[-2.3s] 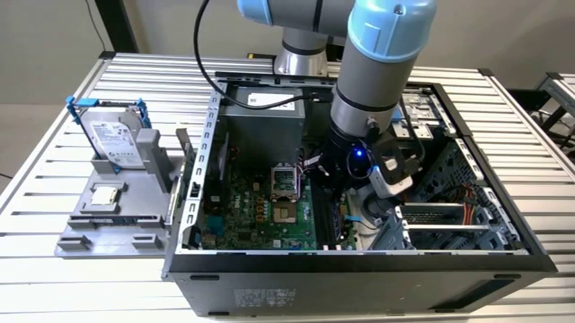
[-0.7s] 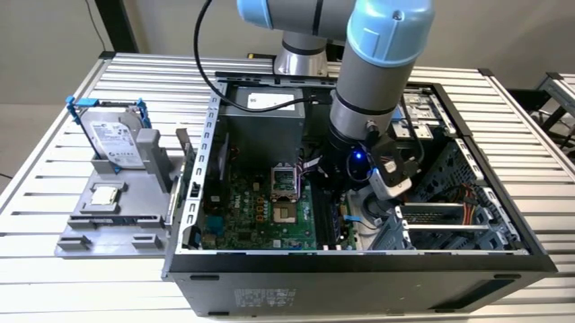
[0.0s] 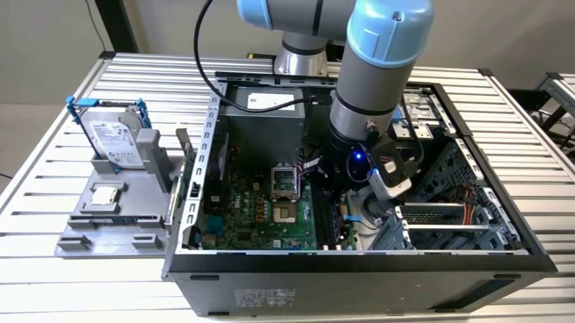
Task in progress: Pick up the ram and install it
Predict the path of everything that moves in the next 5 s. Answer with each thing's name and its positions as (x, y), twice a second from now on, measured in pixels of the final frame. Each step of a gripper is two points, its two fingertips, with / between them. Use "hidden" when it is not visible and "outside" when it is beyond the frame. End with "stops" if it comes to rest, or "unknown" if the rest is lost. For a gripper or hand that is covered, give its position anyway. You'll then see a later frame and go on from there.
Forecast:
gripper: (332, 199)/(332, 199) (351, 196)/(315, 196) (357, 195)/(310, 195) (360, 189)/(311, 189) (363, 183)/(313, 183) (337, 187)/(337, 187) stops

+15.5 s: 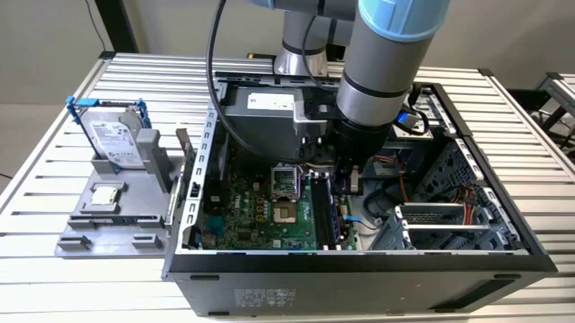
gripper: (336, 192)/(336, 192) (335, 195)/(335, 195) (335, 196)/(335, 196) (334, 198)/(334, 198) (333, 201)/(333, 201) (334, 198)/(334, 198) (337, 191)/(337, 191) (340, 183)/(340, 183) (343, 174)/(343, 174) (345, 169)/(345, 169) (346, 168)/(346, 168)

